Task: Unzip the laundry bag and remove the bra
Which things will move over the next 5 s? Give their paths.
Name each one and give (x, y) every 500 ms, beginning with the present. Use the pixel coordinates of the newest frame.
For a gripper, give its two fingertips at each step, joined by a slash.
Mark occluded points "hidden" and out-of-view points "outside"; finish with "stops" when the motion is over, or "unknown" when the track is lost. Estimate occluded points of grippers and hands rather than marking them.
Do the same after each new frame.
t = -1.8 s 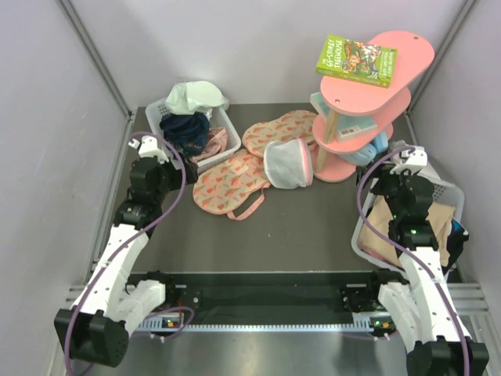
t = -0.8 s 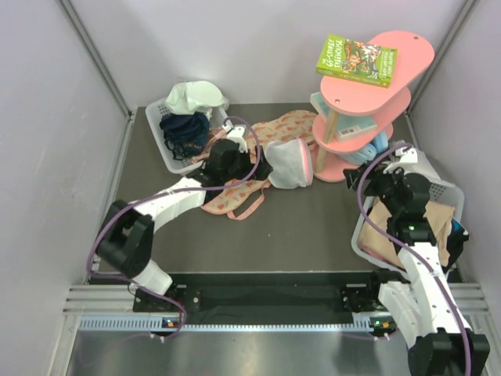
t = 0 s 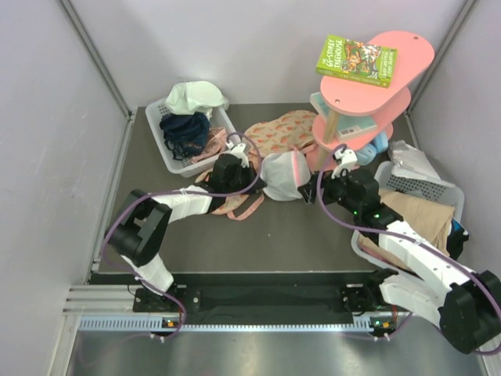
white mesh laundry bag with pink zipper: (285, 175) (280, 197) (270, 215) (262, 225) (261, 227) (267, 231) (271, 236) (278, 226) (286, 215) (290, 208) (290, 207)
robot's left gripper: (266, 184)/(266, 184) (259, 206)/(267, 206) (244, 187)/(263, 188) (252, 201)/(267, 201) (264, 210)/(266, 210) (271, 219)/(271, 219) (271, 229)/(271, 229) (267, 209)/(275, 224) (248, 213)/(265, 219) (258, 220)/(272, 219) (271, 226)/(280, 222)
robot's right gripper: (299, 188)/(320, 182) (283, 194)/(288, 192) (267, 211)/(267, 211) (260, 237)/(260, 237) (263, 233)/(263, 233) (276, 211)/(292, 196) (278, 225)/(284, 206) (277, 223)/(277, 223) (288, 193)/(288, 193) (293, 189)/(293, 189) (293, 189)/(293, 189)

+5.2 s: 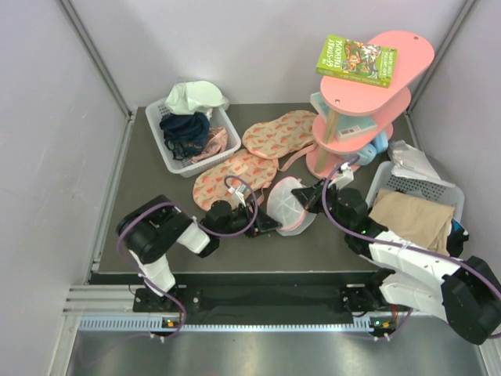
white mesh laundry bag with pink zipper: (290, 207) (291, 207) (288, 210) (285, 216) (277, 210) (275, 210) (278, 205) (278, 202) stops
robot's left gripper: (276, 227)/(282, 223) (278, 220)/(278, 220) (269, 222)/(269, 222) (264, 228)/(264, 228) (252, 207)/(252, 207) (244, 179)/(257, 179) (244, 217)/(258, 216) (255, 221)/(266, 216) (263, 217)/(263, 217) (260, 203)/(260, 203) (258, 200)/(258, 200)
robot's right gripper: (293, 190)/(294, 190) (293, 192)/(304, 193) (294, 185)/(311, 180) (288, 199)/(298, 193) (289, 201)/(290, 201) (292, 215)/(292, 215) (291, 204)/(291, 204) (289, 199)/(289, 199) (288, 197)/(288, 197) (300, 191)/(312, 195) (283, 208)/(290, 205)

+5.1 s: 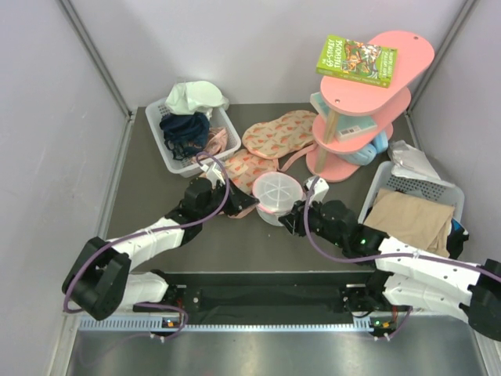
robot's left gripper: (258, 200)/(258, 200) (257, 201)/(257, 201) (256, 202)/(256, 202) (256, 202)/(256, 202) (247, 198)/(247, 198) (252, 187)/(252, 187) (251, 181)/(264, 176) (245, 208)/(259, 204) (257, 211)/(263, 208) (262, 209)/(262, 208) (258, 206)/(258, 206)
robot's right gripper: (279, 217)/(286, 214) (278, 225)/(286, 221) (278, 223)/(288, 219) (280, 219)/(282, 219) (290, 210)/(290, 210) (292, 213)/(292, 213) (282, 220)/(282, 220) (272, 224)/(272, 224) (269, 226)/(269, 226) (270, 225)/(270, 225) (283, 217)/(283, 217)

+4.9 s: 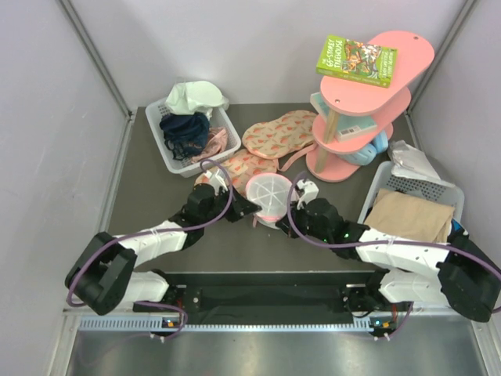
white mesh laundry bag with pink zipper: (272, 201) (278, 197) (282, 196) (284, 199) stops
robot's left gripper: (260, 207)/(260, 207) (263, 199)/(263, 199) (269, 184)/(277, 183) (230, 184)/(251, 182) (245, 214)/(262, 209) (264, 211)/(268, 210) (267, 208)/(267, 208) (259, 200)/(259, 200) (253, 201)/(264, 198) (260, 220)/(271, 216) (270, 213)/(270, 213)
robot's right gripper: (277, 222)/(277, 222) (293, 215)/(293, 215) (284, 219)/(284, 219) (270, 225)/(270, 225) (263, 224)/(263, 224) (263, 224)/(263, 224) (264, 224)/(264, 224) (274, 227)/(274, 227) (275, 230)/(275, 230) (268, 229)/(268, 229) (268, 229)/(268, 229)

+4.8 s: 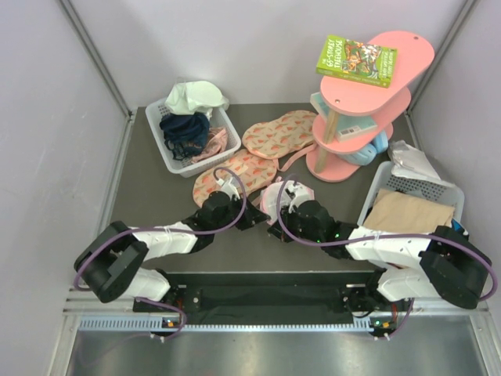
white mesh laundry bag with pink zipper: (285, 203) (282, 202) (281, 201) (282, 202) (283, 202) (282, 202) (277, 202) stops
robot's left gripper: (269, 217)/(269, 217) (267, 211)/(267, 211) (258, 204)/(258, 204) (256, 210)/(263, 207) (264, 212)/(265, 212) (262, 210)/(262, 210) (255, 204)/(255, 204) (251, 206)/(257, 202) (257, 210)/(260, 209) (256, 207)/(256, 207) (252, 204)/(252, 204)
robot's right gripper: (268, 229)/(268, 229) (269, 227)/(269, 227) (277, 225)/(277, 225) (272, 231)/(272, 231) (264, 227)/(264, 227) (266, 227)/(266, 227) (278, 224)/(278, 224) (276, 227)/(276, 227) (271, 226)/(271, 226) (272, 224)/(272, 224) (289, 214)/(289, 214)

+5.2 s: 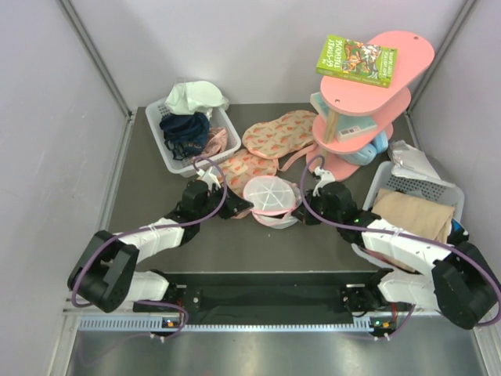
robot's left gripper: (251, 204)/(251, 204) (250, 205)/(250, 205) (248, 204)/(248, 204) (248, 205)/(248, 205) (250, 205)/(250, 205) (253, 207)/(253, 207) (256, 209)/(256, 209) (254, 206)/(254, 206) (245, 204)/(245, 204) (239, 205)/(239, 205) (245, 209)/(245, 209)
robot's right gripper: (293, 212)/(293, 212) (295, 211)/(295, 211) (296, 209)/(296, 209) (297, 205)/(297, 205) (299, 202)/(299, 202) (303, 199)/(303, 199) (302, 193)/(302, 193) (305, 193)/(305, 193) (291, 225)/(291, 225) (293, 219)/(293, 219) (300, 205)/(300, 205)

